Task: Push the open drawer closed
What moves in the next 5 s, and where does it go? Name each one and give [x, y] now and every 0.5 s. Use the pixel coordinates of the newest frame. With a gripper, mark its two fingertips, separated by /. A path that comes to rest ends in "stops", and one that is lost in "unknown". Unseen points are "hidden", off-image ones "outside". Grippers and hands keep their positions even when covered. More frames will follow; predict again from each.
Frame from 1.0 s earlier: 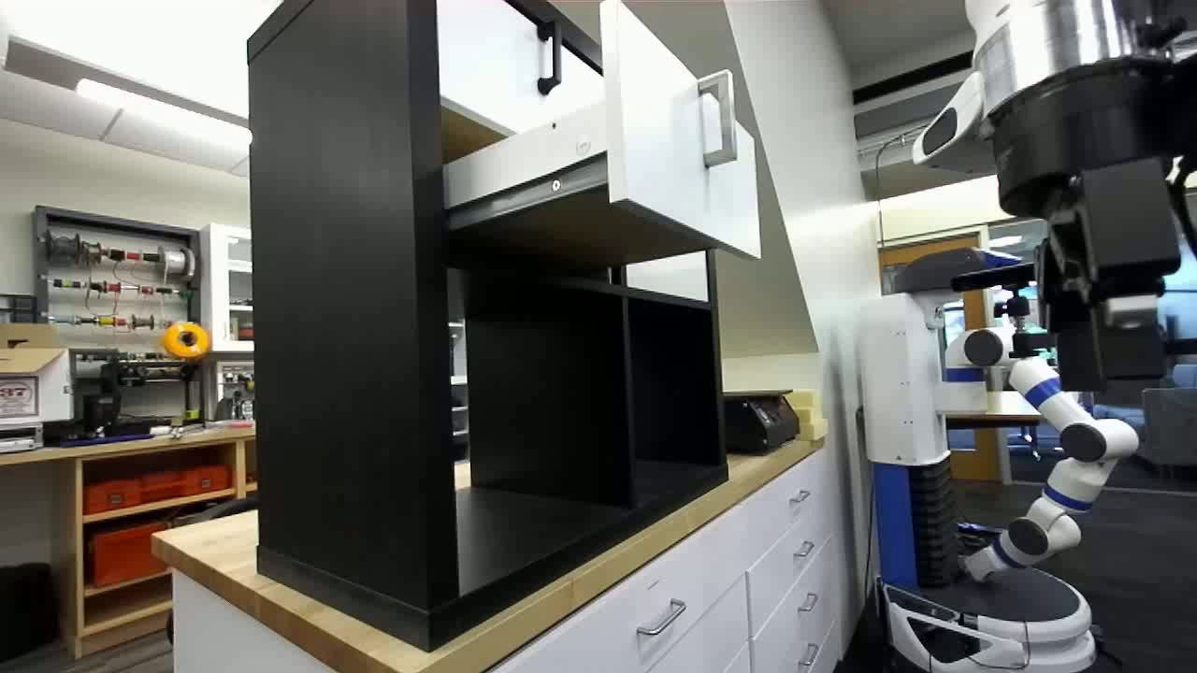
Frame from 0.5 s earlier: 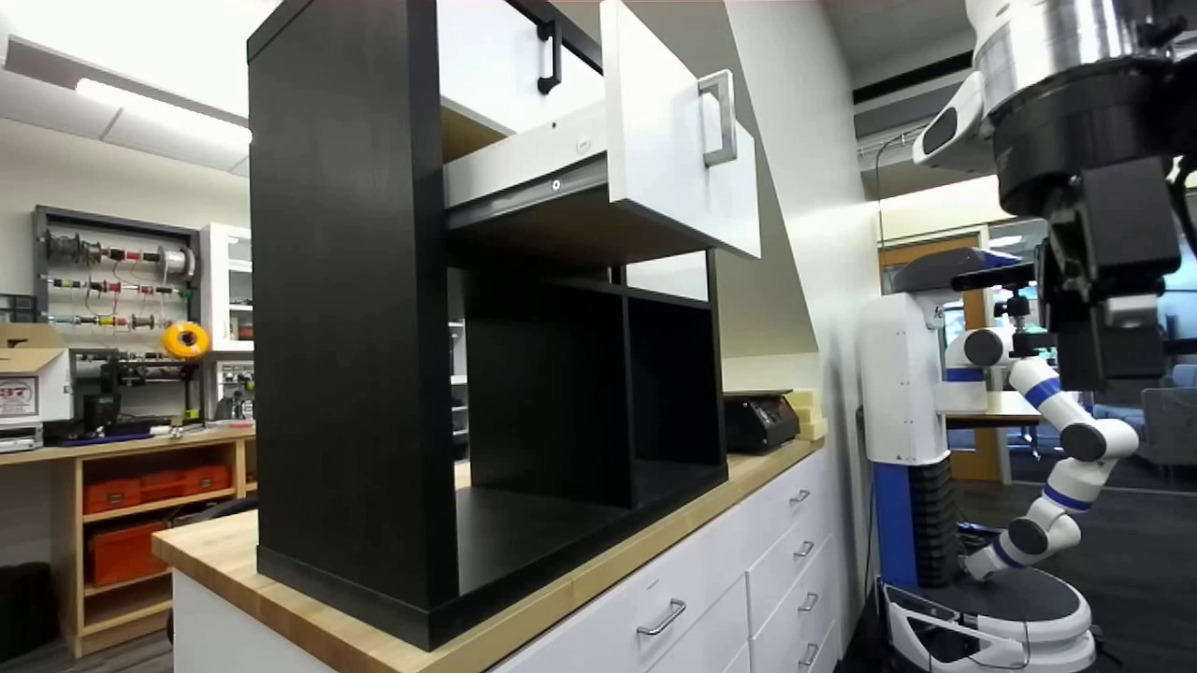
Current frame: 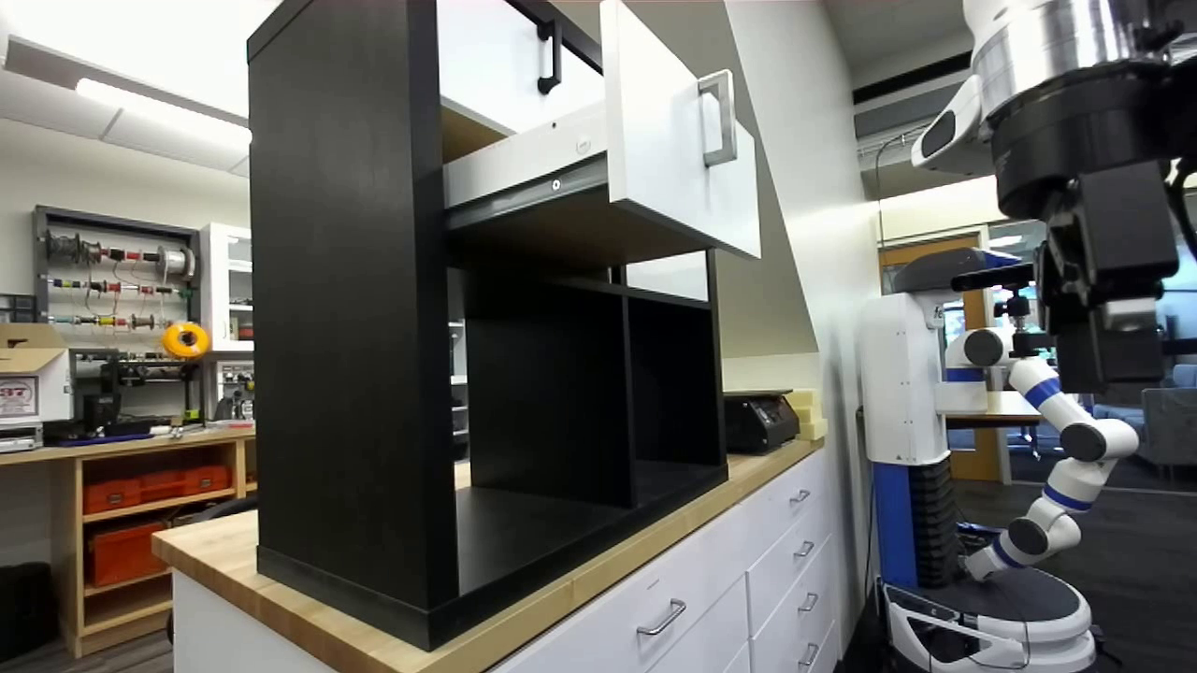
gripper: [1081, 393]/[1125, 384] [1039, 368]/[1068, 361] [963, 289]/[971, 273] [889, 222]/[877, 198] [840, 187]/[817, 166] [807, 134]/[779, 110] [786, 93]/[756, 62] [752, 124]/[720, 98] [728, 127]/[711, 114] [716, 126]/[711, 122] [699, 130]/[693, 126]

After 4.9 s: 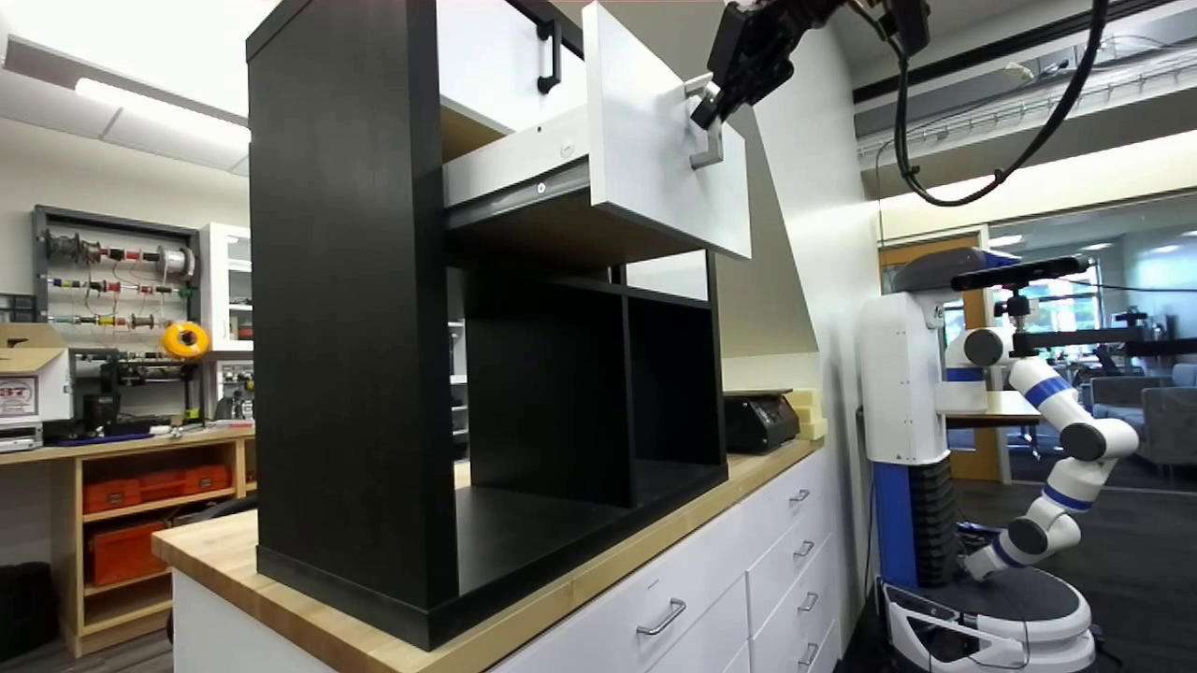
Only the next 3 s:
white drawer with silver handle: [612, 161] [585, 170] [555, 181] [534, 189] stops
gripper: [704, 129]/[698, 125] [658, 143]/[652, 141] [602, 162]/[595, 160] [564, 177]/[557, 176] [555, 189]/[545, 187] [584, 211]/[552, 210] [635, 190]/[595, 187]

